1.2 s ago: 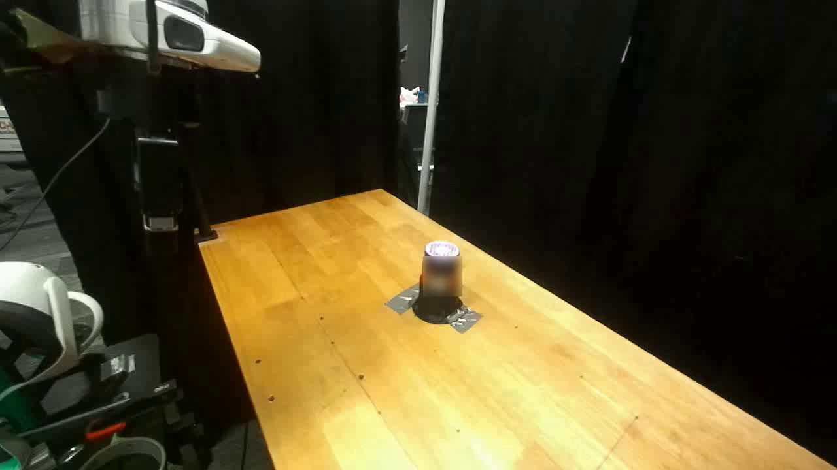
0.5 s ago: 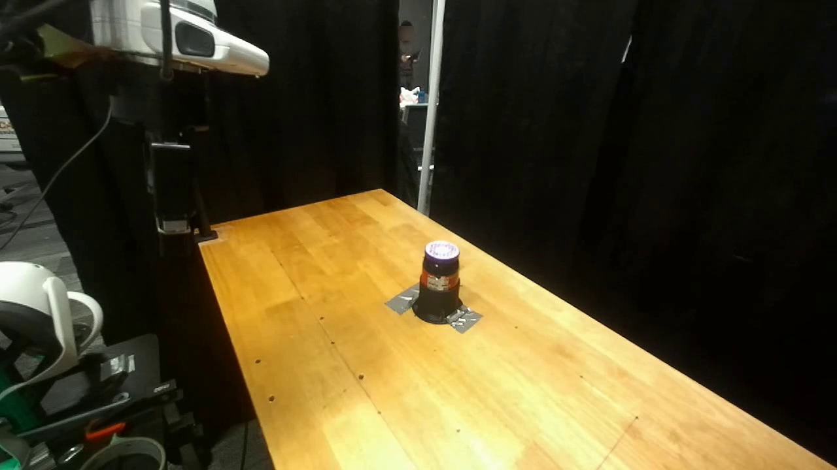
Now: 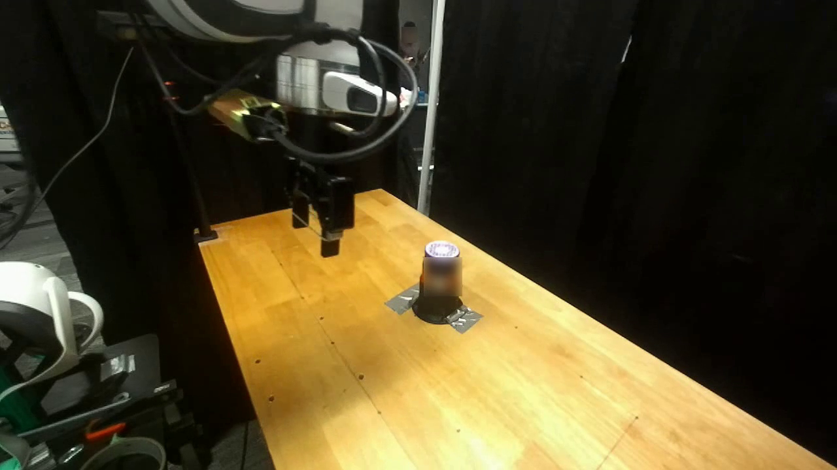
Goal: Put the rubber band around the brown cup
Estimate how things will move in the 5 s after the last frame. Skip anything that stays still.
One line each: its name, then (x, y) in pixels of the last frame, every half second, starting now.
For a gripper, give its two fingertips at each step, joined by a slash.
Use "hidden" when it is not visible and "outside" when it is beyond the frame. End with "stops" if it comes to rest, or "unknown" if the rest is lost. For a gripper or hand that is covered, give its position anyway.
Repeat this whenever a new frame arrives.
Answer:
thin tan rubber band: (315, 228) (398, 233) (438, 237) (446, 246) (443, 255) (441, 258) (430, 265) stops
gripper: (328, 253)/(300, 228) (419, 257)/(384, 234) (461, 257)/(425, 238) (466, 264)/(431, 245) (460, 275)/(425, 254) (461, 273)/(428, 252) (446, 285)/(411, 265) (432, 289)/(396, 269) (441, 287)/(409, 271) (423, 286)/(412, 280) (406, 280)/(405, 280)

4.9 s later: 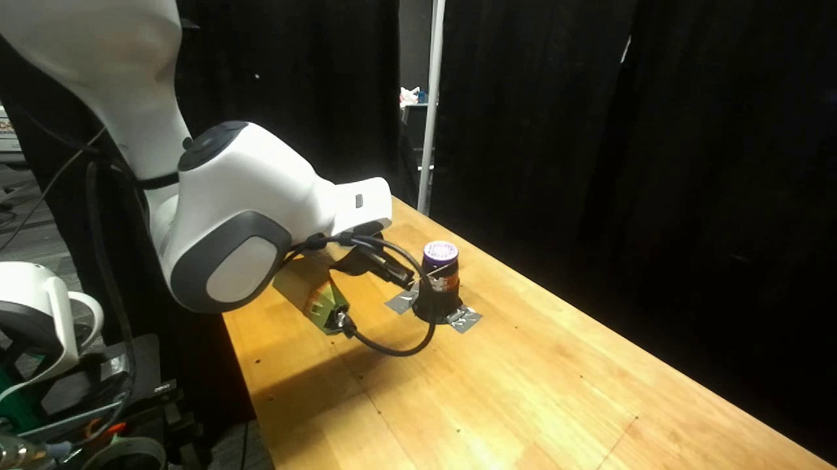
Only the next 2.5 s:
gripper: (407, 282)/(406, 282) (396, 281)/(396, 280) (420, 246)/(419, 245) (414, 268)/(401, 262) (410, 300)/(378, 282) (388, 333)/(356, 313)

